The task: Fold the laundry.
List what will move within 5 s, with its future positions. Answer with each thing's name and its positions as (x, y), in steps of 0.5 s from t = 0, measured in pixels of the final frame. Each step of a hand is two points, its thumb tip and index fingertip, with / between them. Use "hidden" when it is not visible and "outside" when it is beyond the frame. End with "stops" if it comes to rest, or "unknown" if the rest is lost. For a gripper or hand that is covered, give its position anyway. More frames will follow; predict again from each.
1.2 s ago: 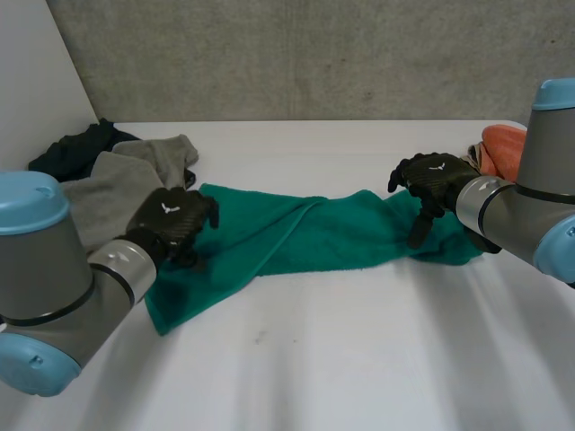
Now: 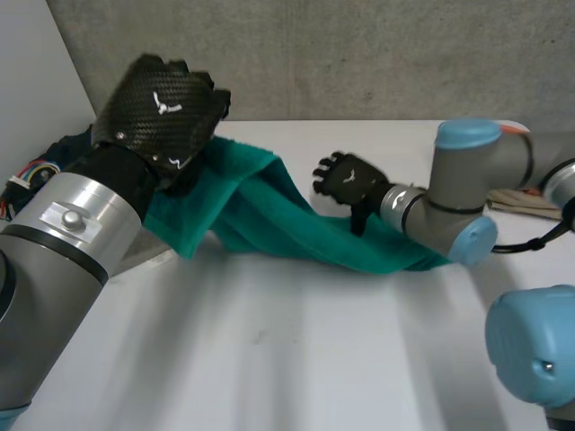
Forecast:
green towel: (274, 210) (217, 153) (234, 154) (265, 165) (295, 175) (311, 212) (304, 209) (296, 207) (309, 148) (322, 90) (334, 31)
left robot hand: (190, 178)/(205, 156) (148, 48)/(165, 29) (147, 44)/(166, 22) (164, 96)/(180, 80) (182, 154)/(194, 146) (190, 217)/(214, 151) (195, 249)/(215, 203) (200, 280)/(216, 256) outside outside outside
right robot hand: (357, 233)/(316, 189) (419, 63)/(406, 44) (329, 193)/(297, 141) (357, 217)/(330, 174) (426, 191)/(413, 171) (443, 222)/(416, 159) (427, 205)/(406, 165) (411, 189)/(396, 171) (446, 130)/(433, 115) (481, 72)/(470, 58) (516, 13)/(508, 2)

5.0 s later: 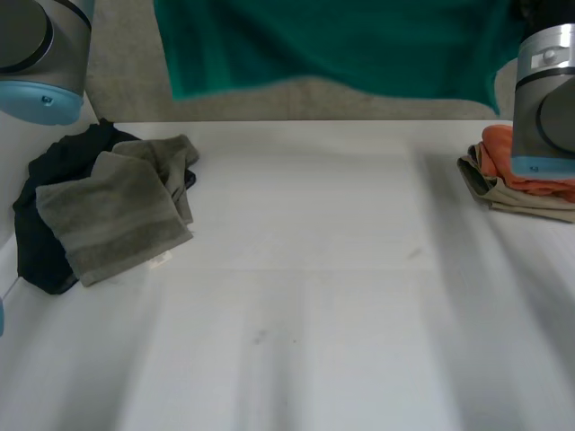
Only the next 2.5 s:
green towel: (334, 31) (332, 123) (331, 214) (324, 257) (323, 268) (327, 245)
left robot hand: outside outside (163, 184)/(172, 168) (137, 278)/(154, 261) (136, 293)/(153, 276) (157, 231)/(167, 216)
right robot hand: (516, 13)/(508, 2) (488, 127)/(471, 101) (461, 242)/(434, 199) (505, 293)/(477, 264) (509, 275)/(486, 254) (474, 201)/(461, 180)

